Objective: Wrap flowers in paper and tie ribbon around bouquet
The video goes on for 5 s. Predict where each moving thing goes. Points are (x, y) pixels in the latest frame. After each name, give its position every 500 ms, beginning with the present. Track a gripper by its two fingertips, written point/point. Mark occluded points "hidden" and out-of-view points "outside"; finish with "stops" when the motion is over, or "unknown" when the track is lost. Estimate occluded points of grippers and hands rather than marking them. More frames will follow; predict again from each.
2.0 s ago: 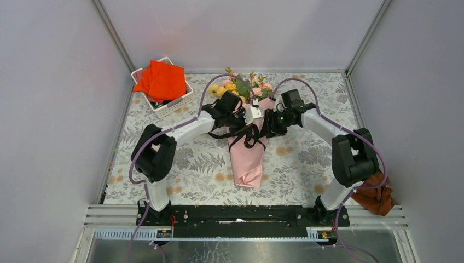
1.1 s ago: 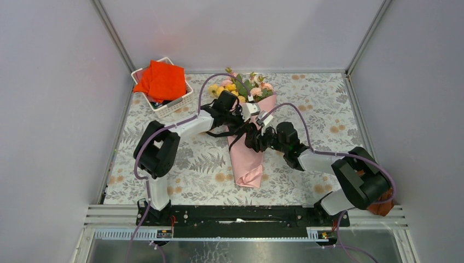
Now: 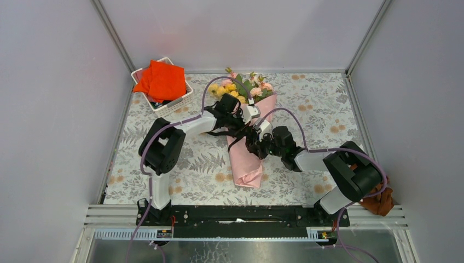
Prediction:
black ribbon: (238, 136) (233, 134) (233, 133) (230, 136) (232, 136) (235, 134) (237, 129) (249, 131) (261, 144) (249, 142) (243, 132)
robot's left gripper: (244, 134)/(244, 134) (220, 108)/(230, 120) (203, 117)/(212, 125) (203, 122)/(203, 122) (205, 119)/(205, 119) (205, 117)/(205, 117) (204, 122)/(204, 122) (175, 125)/(175, 125) (152, 134)/(152, 134) (185, 108)/(194, 118) (252, 150)/(249, 166)
robot's right gripper: (248, 148)/(248, 148) (246, 150)/(246, 150) (246, 153)/(246, 153) (241, 145)/(241, 145) (233, 134)/(233, 134) (221, 105)/(221, 105) (233, 94)/(233, 94) (322, 127)/(322, 127) (332, 146)/(332, 146) (290, 104)/(290, 104) (264, 70)/(264, 70)

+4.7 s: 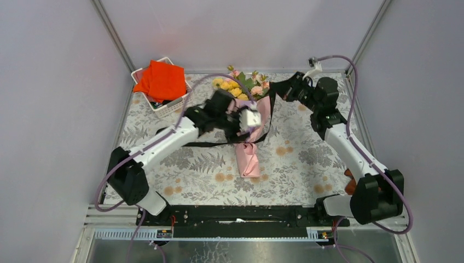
flower bouquet in pink paper: (247, 114) (251, 116) (251, 117) (250, 118) (249, 118) (250, 113) (251, 109) (252, 110) (254, 115) (251, 127) (250, 129)
black ribbon: (241, 141) (244, 124) (247, 125) (249, 132) (251, 136) (256, 133) (260, 131) (260, 135) (255, 146) (249, 158) (245, 158)
robot's left gripper: (243, 123)/(245, 139) (249, 160)/(247, 166) (249, 163)/(247, 175) (215, 131)/(215, 147) (203, 134)/(204, 135) (190, 129)/(190, 129) (185, 129)/(185, 129) (206, 136)/(206, 136) (232, 137)/(232, 137) (235, 145)/(235, 145) (231, 155)/(231, 155)
robot's right gripper: (271, 85)/(271, 85) (258, 57)/(258, 57) (259, 69)/(259, 69) (273, 84)/(273, 84) (283, 83)/(283, 83) (322, 117)/(322, 117) (327, 119)/(327, 119) (297, 123)/(297, 123) (261, 142)/(273, 136) (241, 153)/(246, 142) (239, 156)/(243, 144)

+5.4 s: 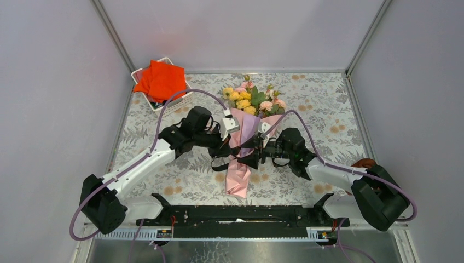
black ribbon: (245, 158) (245, 158) (249, 159) (252, 159) (255, 158) (257, 157) (254, 157) (251, 158) (240, 155) (231, 154) (230, 155)
robot's left gripper: (233, 152)/(233, 152) (233, 151)/(233, 151) (224, 146)/(232, 158) (238, 154)/(239, 157) (238, 157)/(238, 157) (237, 156)/(237, 156) (237, 156)/(237, 156) stops
robot's right gripper: (237, 160)/(240, 146) (235, 152)/(235, 152) (235, 146)/(235, 146) (237, 144)/(237, 144) (264, 134)/(277, 135) (280, 156)/(290, 157) (270, 161)/(278, 161) (264, 131)/(264, 131) (212, 112)/(212, 112) (224, 120)/(237, 114) (231, 145)/(243, 145)

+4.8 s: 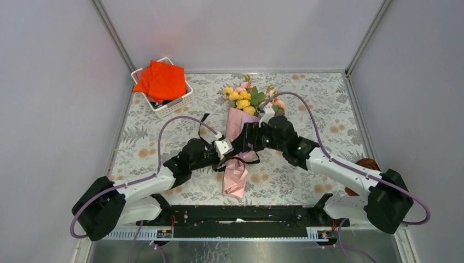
black ribbon: (230, 155) (230, 155) (229, 154) (229, 154) (230, 153) (240, 156) (249, 162) stops
robot's left gripper: (234, 157)/(234, 157) (234, 157)/(234, 157) (222, 131)/(230, 141) (193, 131)/(206, 133) (201, 131)/(201, 131) (250, 175)/(250, 175) (291, 191)/(291, 191) (284, 186)/(278, 199) (225, 138)/(229, 145) (228, 141)/(235, 149) (235, 146)/(235, 146)
robot's right gripper: (232, 143)/(246, 140) (232, 147)/(235, 147) (238, 146)/(238, 146) (238, 145)/(238, 145) (236, 142)/(236, 142) (237, 134)/(237, 134) (240, 132)/(240, 132) (239, 133)/(239, 133) (233, 137)/(233, 137) (230, 137)/(230, 137) (228, 138)/(228, 138)

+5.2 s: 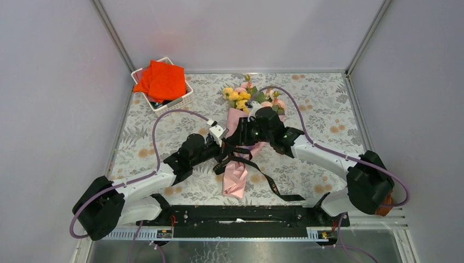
robot's left gripper: (235, 146)/(235, 146) (233, 146)/(235, 148) (233, 147)/(238, 152) (239, 154)/(239, 158) (238, 155)/(237, 157) (238, 155)/(237, 157) (238, 155)/(237, 157) (239, 155)/(239, 156) (235, 153)/(234, 159) (238, 157)/(237, 162) (236, 161)/(236, 163)
robot's right gripper: (229, 140)/(234, 139) (243, 146)/(247, 144) (242, 149)/(248, 145) (243, 153)/(243, 153) (239, 154)/(245, 151) (252, 145)/(252, 145) (244, 154)/(244, 154) (239, 157)/(241, 155) (239, 157)/(241, 156) (239, 159)/(239, 159) (240, 161)/(240, 160)

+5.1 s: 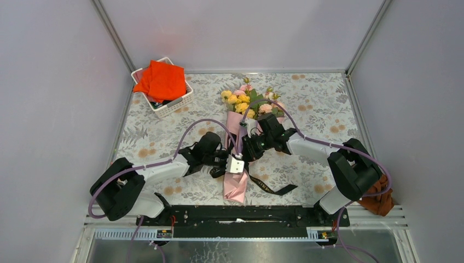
flower bouquet in pink paper: (247, 132) (247, 132) (247, 131) (248, 131) (248, 131) (249, 131) (252, 129) stops
black ribbon: (249, 171) (248, 169) (248, 169) (247, 167) (247, 167) (248, 166) (252, 160) stops
robot's left gripper: (236, 162)/(236, 162) (240, 155)/(240, 155) (239, 152)/(239, 158) (228, 134)/(237, 139) (232, 134)/(242, 136) (239, 136)/(239, 136) (226, 130)/(226, 130) (221, 147)/(221, 147) (226, 146)/(226, 146) (212, 153)/(212, 153) (202, 152)/(202, 152)
robot's right gripper: (240, 161)/(241, 161) (238, 159)/(240, 157) (240, 157)/(240, 157) (241, 155)/(241, 155) (240, 154)/(240, 154) (240, 154)/(240, 154) (250, 151)/(250, 151) (259, 149)/(259, 149) (270, 148)/(270, 148) (273, 163)/(273, 163) (279, 164)/(279, 164)

